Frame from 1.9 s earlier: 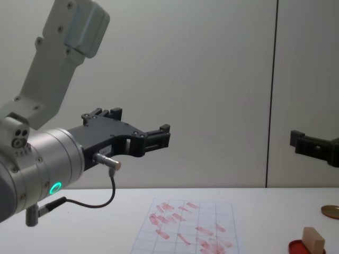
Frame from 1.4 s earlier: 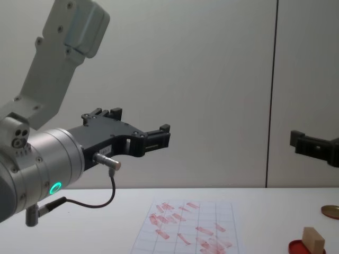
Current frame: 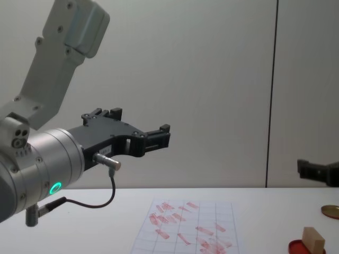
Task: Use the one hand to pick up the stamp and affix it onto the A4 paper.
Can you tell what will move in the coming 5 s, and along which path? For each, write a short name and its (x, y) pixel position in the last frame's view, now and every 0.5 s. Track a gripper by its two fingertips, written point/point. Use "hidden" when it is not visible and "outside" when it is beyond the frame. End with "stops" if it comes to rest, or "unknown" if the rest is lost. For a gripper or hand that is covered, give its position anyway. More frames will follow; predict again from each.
wooden stamp block: (313, 241) (313, 241) (313, 241) (313, 241) (313, 241) (313, 242) (317, 245) (304, 222) (286, 192) (262, 188) (234, 203)
robot's right gripper: (298, 166)/outside (302, 192)/outside (302, 212)/outside (298, 226)/outside (298, 235)/(326, 233) (305, 240)/(315, 240) (311, 248)/(320, 247) (308, 236)/(318, 235) (285, 189)/(294, 188) (249, 183)/(258, 182) (222, 205)/(230, 203)

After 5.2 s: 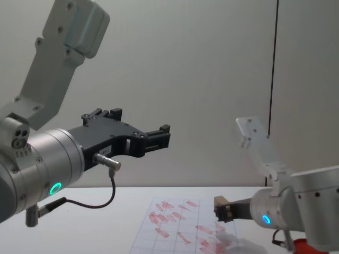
wooden stamp block: (223, 208) (224, 218) (224, 227) (227, 233) (228, 237) (231, 234) (233, 229) (228, 211) (223, 169) (244, 154) (279, 172)
gridded paper with red marks: (188, 230) (188, 230) (188, 230) (188, 230) (190, 232) (193, 230) (194, 227) stops
robot's right gripper: (217, 209)/(225, 207) (215, 218)/(223, 216) (219, 227)/(227, 225) (221, 234)/(229, 231) (223, 239)/(231, 237) (227, 236)/(235, 235) (228, 231)/(236, 230) (222, 212)/(230, 211) (213, 164)/(221, 163) (235, 150)/(243, 149) (274, 170)/(283, 169)

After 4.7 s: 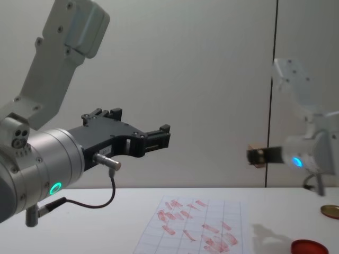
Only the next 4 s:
wooden stamp block: (257, 156) (293, 183) (318, 209) (319, 228) (312, 235) (312, 238) (312, 241) stops
robot's right gripper: (250, 155)/(258, 153) (289, 181)/(298, 180) (314, 211)/(324, 209) (311, 230)/(321, 228) (301, 235)/(314, 234) (287, 227)/(318, 223) (281, 191)/(321, 185) (283, 162)/(324, 155) unknown

